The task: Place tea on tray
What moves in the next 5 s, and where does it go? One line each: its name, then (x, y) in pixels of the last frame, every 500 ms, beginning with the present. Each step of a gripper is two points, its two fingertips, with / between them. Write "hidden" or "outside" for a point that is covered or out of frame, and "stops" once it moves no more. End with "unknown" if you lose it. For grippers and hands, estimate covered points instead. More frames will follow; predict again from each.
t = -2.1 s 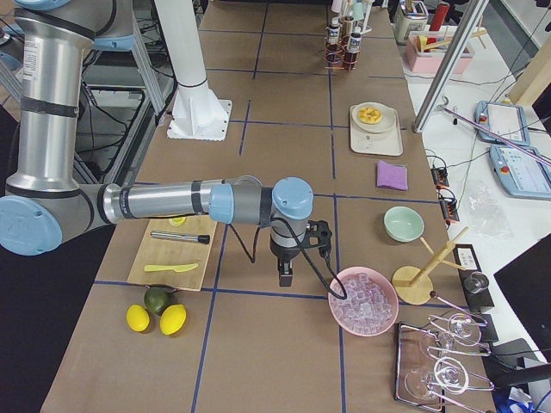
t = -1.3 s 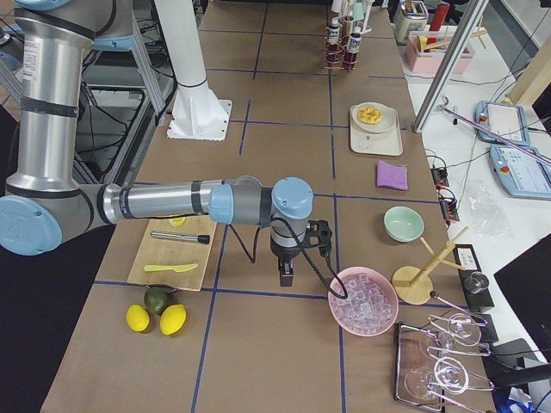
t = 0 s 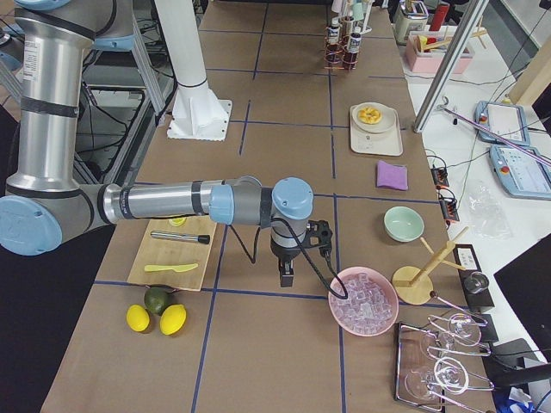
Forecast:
tea bottle with white cap: (332, 41) (332, 41) (332, 41) (332, 41) (332, 41) (333, 37) (333, 31) (334, 25) (331, 31) (328, 38) (325, 44)
robot's left gripper: outside/(331, 7) (334, 12)/(335, 20) (334, 18)/(335, 24) (334, 21)/(335, 26) (334, 23)/(335, 26) (335, 20)/(336, 23) (338, 14)/(338, 17) (338, 7)/(338, 10) outside outside (330, 19)/(330, 22)

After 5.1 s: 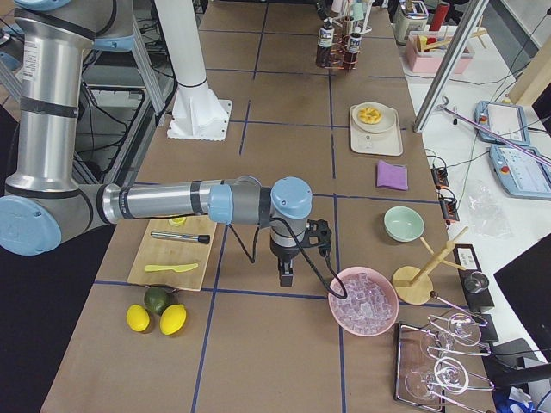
tea bottle with white cap: (325, 45) (313, 77) (310, 88) (307, 97) (305, 105) stops
robot's left gripper: (328, 23)/(328, 26) (315, 56)/(315, 60) (314, 80)/(314, 84) (309, 87)/(309, 91) (307, 83)/(308, 92) (305, 69)/(304, 80) (306, 50)/(306, 60) (313, 22)/(310, 33) outside outside outside
robot's right gripper: (282, 252)/(284, 281) (282, 252)/(284, 281) (282, 252)/(284, 281) (282, 252)/(284, 282) (282, 252)/(284, 282) (282, 252)/(284, 282) (283, 248)/(286, 277) (287, 243)/(290, 272) (296, 233)/(302, 262) (303, 220)/(312, 247) (312, 197)/(323, 221)

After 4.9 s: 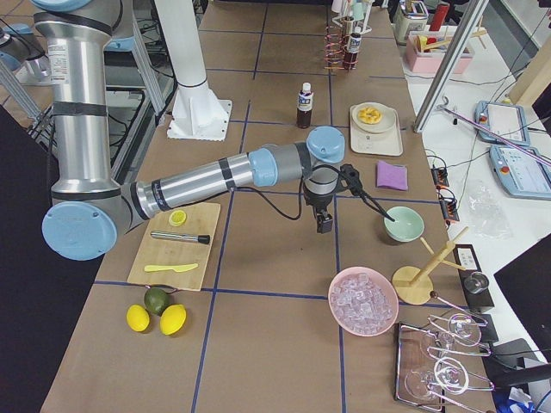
robot's right gripper: (311, 202)/(321, 227) (320, 168)/(329, 191) (322, 139)/(329, 162) (323, 112)/(329, 133) (322, 98)/(326, 117) (322, 85)/(325, 104) (319, 79)/(322, 96) (314, 75)/(316, 91) (315, 73)/(317, 88) (312, 76)/(314, 89) (309, 80)/(312, 92)

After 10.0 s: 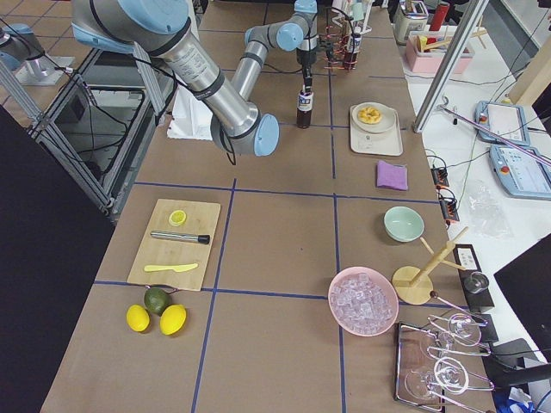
tea bottle with white cap: (305, 107) (307, 105) (310, 103) (314, 102) (317, 101) (326, 103) (334, 105) (348, 111) (367, 119) (373, 124) (372, 126)
robot's right gripper: (306, 86)/(307, 92) (307, 86)/(308, 90) (311, 81)/(312, 86) (312, 81)/(313, 85) (318, 79)/(319, 84) (319, 80)/(320, 85) (329, 81)/(330, 86) (355, 84)/(356, 89) (377, 94)/(378, 99) (381, 104)/(382, 109) (379, 104)/(380, 109)

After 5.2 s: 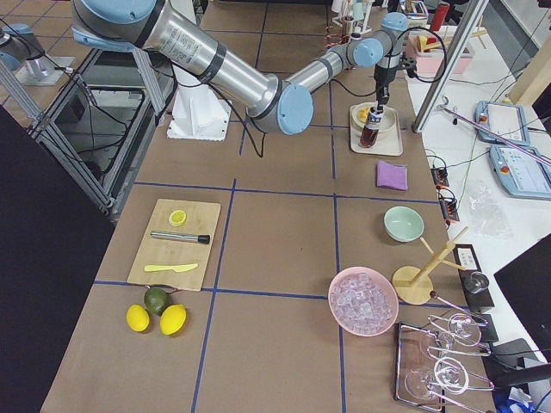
robot's right gripper: (378, 105)/(379, 110) (377, 99)/(381, 110) (384, 79)/(389, 94) (384, 100)/(392, 117) (367, 152)/(380, 171) (333, 210)/(345, 234) (296, 240)/(302, 267) (288, 238)/(293, 266) stops

